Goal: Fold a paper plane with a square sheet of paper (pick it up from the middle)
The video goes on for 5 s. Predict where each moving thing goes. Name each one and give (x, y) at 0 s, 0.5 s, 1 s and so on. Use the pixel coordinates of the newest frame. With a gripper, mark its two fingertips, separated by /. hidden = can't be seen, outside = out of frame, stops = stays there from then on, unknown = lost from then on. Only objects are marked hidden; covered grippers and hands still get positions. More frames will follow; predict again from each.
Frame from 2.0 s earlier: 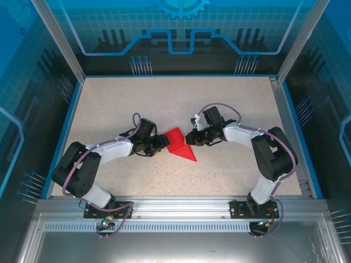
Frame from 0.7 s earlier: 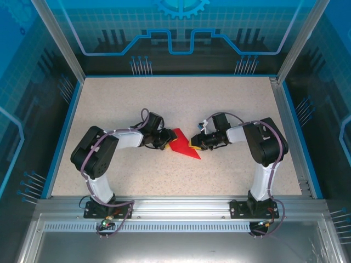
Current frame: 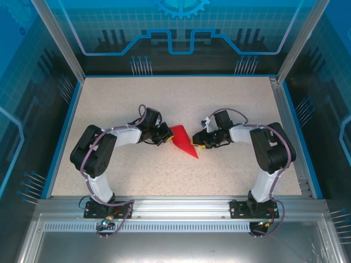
red folded paper: (182, 140) (182, 139) (180, 139) (178, 139) (175, 141) (174, 143) stops
robot's left gripper: (172, 137)/(173, 136) (172, 134)/(172, 133) (173, 133)/(173, 133) (170, 135)/(172, 133) (159, 135)/(166, 128) (156, 140)/(163, 133) (162, 142)/(168, 137) (168, 142)/(173, 137) (173, 142)/(179, 137) stops
robot's right gripper: (191, 143)/(195, 145) (186, 155)/(191, 150) (185, 148)/(188, 144) (186, 145)/(186, 145) (183, 148)/(183, 148) (181, 152)/(181, 152) (181, 152)/(181, 152) (178, 152)/(178, 152) stops

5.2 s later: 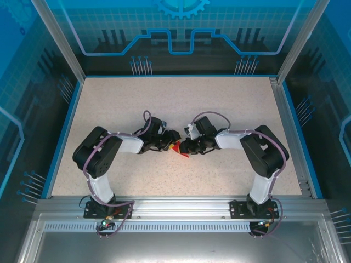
robot's left gripper: (175, 144)/(180, 139) (175, 144)/(180, 139) (176, 144)/(181, 139) (176, 144)/(181, 139) (176, 144)/(181, 140) (176, 144)/(181, 140) (172, 144)/(180, 137) (165, 148)/(175, 138) (164, 146)/(168, 142) (164, 146)/(167, 143) (160, 143)/(166, 137)
robot's right gripper: (179, 152)/(181, 152) (183, 155)/(184, 155) (183, 157)/(184, 157) (182, 150)/(185, 151) (184, 156)/(184, 156) (183, 156)/(185, 156) (184, 155)/(184, 154) (182, 155)/(182, 155) (183, 158)/(184, 156) stops

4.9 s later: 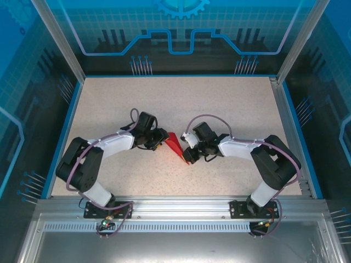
robot's left gripper: (161, 144)/(167, 138) (158, 146)/(165, 140) (170, 145)/(175, 141) (179, 144)/(185, 140) (179, 146)/(185, 142) stops
robot's right gripper: (184, 157)/(184, 157) (184, 161)/(184, 161) (185, 158)/(185, 158) (186, 159)/(186, 159) (186, 159)/(186, 159) (186, 159)/(187, 159) (189, 161)/(189, 161) (189, 161)/(190, 161) (191, 164)/(191, 164) stops

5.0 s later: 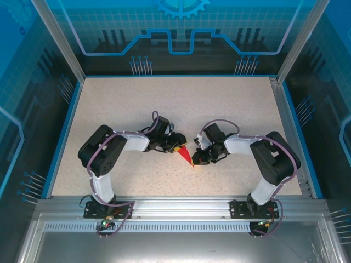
robot's left gripper: (181, 147)/(186, 143) (181, 146)/(185, 142) (181, 145)/(185, 142) (181, 145)/(185, 141) (180, 145)/(185, 141) (175, 141)/(180, 136) (165, 135)/(170, 130) (168, 129)/(173, 125) (180, 144)/(185, 141) stops
robot's right gripper: (193, 164)/(193, 164) (198, 163)/(199, 163) (189, 156)/(189, 156) (184, 155)/(184, 155) (186, 158)/(186, 158) (186, 158)/(186, 158) (186, 158)/(186, 158) (186, 158)/(186, 158) (186, 158)/(186, 158) (191, 162)/(191, 162) (196, 166)/(196, 166)

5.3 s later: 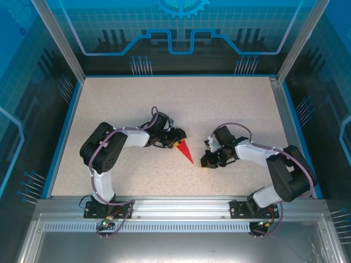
red folded paper: (180, 145) (180, 145) (179, 145) (178, 145) (178, 145) (178, 145) (178, 145) (183, 136) (188, 130) stops
robot's left gripper: (180, 142)/(185, 138) (169, 136)/(182, 129) (170, 145)/(181, 139) (165, 150)/(173, 146) (164, 151)/(172, 147) (164, 152)/(171, 147) (164, 151)/(171, 147) (162, 147)/(169, 142) (150, 144)/(158, 139) stops
robot's right gripper: (201, 166)/(201, 166) (200, 145)/(206, 145) (194, 145)/(199, 146) (187, 144)/(191, 145) (184, 147)/(188, 148) (181, 150)/(186, 150) (181, 152)/(185, 152) (182, 150)/(182, 150) (193, 132)/(193, 132) (193, 135)/(193, 135) (193, 135)/(195, 135)

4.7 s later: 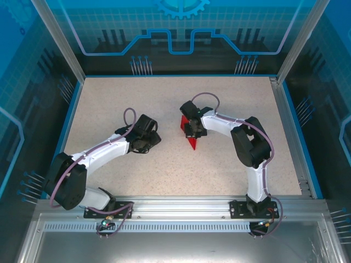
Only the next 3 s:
robot's left gripper: (148, 145)/(156, 140) (149, 146)/(157, 140) (149, 147)/(157, 141) (148, 143)/(157, 137) (136, 139)/(148, 132) (108, 137)/(124, 125) (100, 129)/(118, 120)
robot's right gripper: (192, 135)/(194, 135) (193, 135)/(195, 135) (192, 135)/(195, 135) (193, 134)/(195, 134) (190, 125)/(201, 125) (240, 116)/(257, 120) (234, 126)/(250, 125)

